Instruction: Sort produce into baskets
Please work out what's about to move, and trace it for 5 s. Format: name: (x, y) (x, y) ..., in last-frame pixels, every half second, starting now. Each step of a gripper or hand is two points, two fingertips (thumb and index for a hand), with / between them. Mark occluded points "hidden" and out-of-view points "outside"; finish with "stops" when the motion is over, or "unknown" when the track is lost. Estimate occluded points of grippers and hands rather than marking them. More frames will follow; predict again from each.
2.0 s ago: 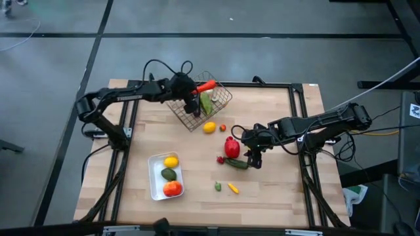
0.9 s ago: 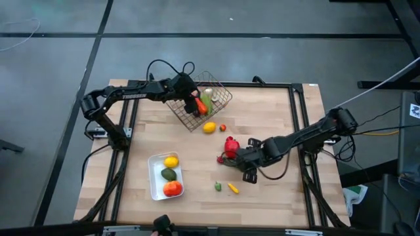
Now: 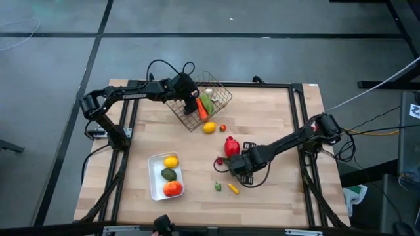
dark green cucumber: (236, 163) (236, 163) (236, 163) hidden hidden (214, 107) (210, 102) (206, 98) (202, 95) (200, 96) (197, 97)
human hand: outside outside outside outside outside outside outside outside (235, 225)/(223, 220) (238, 228)/(225, 222) (241, 232)/(228, 223)
robot's left gripper: (193, 91)/(196, 97) (193, 91)/(196, 97) (193, 91)/(196, 97) (193, 91)/(196, 97) (193, 87)/(196, 94) (193, 88)/(197, 95) (195, 99)/(198, 107) (189, 102)/(192, 110) (190, 104)/(192, 111) (192, 111)/(194, 119) (194, 120)/(196, 128)
robot's right gripper: (243, 168)/(244, 160) (242, 169)/(243, 160) (243, 167)/(243, 162) (242, 166)/(241, 160) (235, 143)/(234, 137) (226, 110)/(226, 104) (212, 99)/(212, 93) (210, 97)/(210, 92) (209, 97)/(208, 92) (206, 98)/(207, 87) (209, 87)/(209, 75)

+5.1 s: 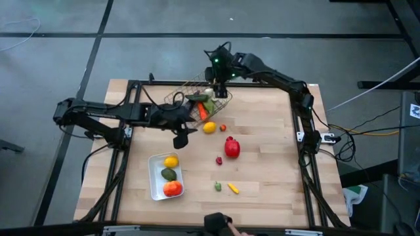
small red radish: (219, 161) (219, 161) (219, 161) (219, 161) (219, 162) (218, 162) (218, 163) (215, 141) (212, 119) (203, 107) (198, 101)
robot's left gripper: (196, 122)/(197, 130) (212, 141)/(211, 150) (220, 156)/(219, 165) (223, 157)/(222, 165) (221, 159)/(221, 166) (219, 159)/(219, 167) (219, 160)/(219, 166) (221, 155)/(221, 160) (217, 122)/(218, 127) (203, 98)/(205, 102) (198, 102)/(200, 106)
robot's right gripper: (211, 87)/(211, 75) (225, 90)/(225, 78) (240, 91)/(240, 79) (238, 101)/(237, 88) (237, 110)/(235, 97) (238, 109)/(236, 96) (243, 110)/(241, 97) (248, 120)/(247, 108) (243, 122)/(243, 110) (235, 125)/(235, 114) (228, 126)/(229, 116)

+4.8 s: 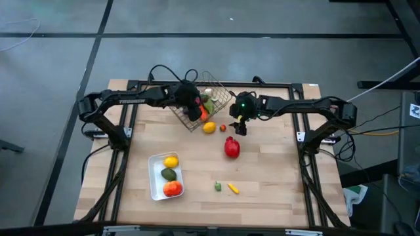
strawberry: (222, 128) (222, 128) (222, 128) (222, 128) (222, 128) (222, 128) (222, 128) (216, 132) (200, 144) (187, 154) (178, 157)
red bell pepper: (232, 149) (232, 149) (232, 149) (231, 151) (228, 164) stops
robot's left gripper: (198, 101)/(201, 105) (196, 102)/(199, 106) (195, 99)/(199, 105) (195, 99)/(199, 105) (195, 99)/(199, 105) (195, 99)/(199, 105) (195, 98)/(199, 105) (195, 94)/(199, 100) (185, 84)/(190, 92) (166, 98)/(169, 106) (166, 114)/(166, 123)
robot's right gripper: (229, 125)/(230, 114) (228, 128)/(229, 118) (224, 126)/(226, 116) (221, 132)/(222, 122) (222, 131)/(224, 121) (222, 133)/(223, 123) (221, 130)/(222, 125) (217, 134)/(217, 129) (198, 148)/(197, 142) (186, 158)/(184, 151) (177, 161)/(176, 154)

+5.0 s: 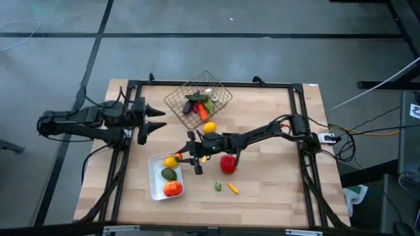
strawberry: (178, 157) (172, 159) (173, 159) (175, 165) (176, 169) stops
robot's left gripper: (166, 114)/(166, 123) (164, 119)/(165, 128) (163, 121)/(164, 130) stops
robot's right gripper: (177, 161)/(176, 154) (170, 163)/(170, 156) (172, 163)/(171, 157) (172, 166)/(171, 155) (183, 161)/(181, 149) (206, 144)/(209, 133) (212, 146)/(220, 139) (221, 154)/(231, 152) (222, 163)/(233, 164) (220, 162)/(237, 163) (220, 162)/(236, 163)

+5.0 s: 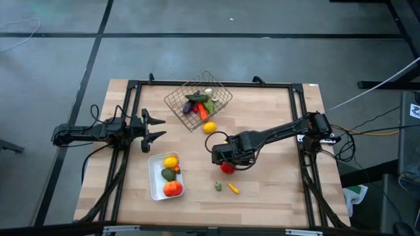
red bell pepper: (228, 164) (228, 164) (227, 165) (226, 163) (223, 158) (217, 132) (210, 101) (207, 99) (207, 102) (203, 106) (198, 105)
robot's right gripper: (220, 162)/(236, 163) (219, 162)/(236, 163) (218, 161)/(234, 162) (218, 162)/(234, 162) (215, 156)/(229, 156) (210, 130)/(224, 130) (204, 93)/(217, 95) (201, 96)/(214, 97) (202, 97)/(215, 95) (200, 98)/(213, 94) (219, 108)/(223, 96)

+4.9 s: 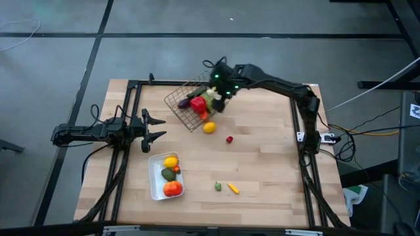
robot's right gripper: (212, 105)/(218, 94) (237, 124)/(238, 110) (235, 142)/(232, 128) (232, 146)/(228, 133) (230, 147)/(227, 134) (231, 145)/(229, 138) (230, 143)/(229, 138) (213, 124)/(212, 119) (203, 101)/(203, 97) (204, 103)/(204, 98) (204, 103)/(205, 94)

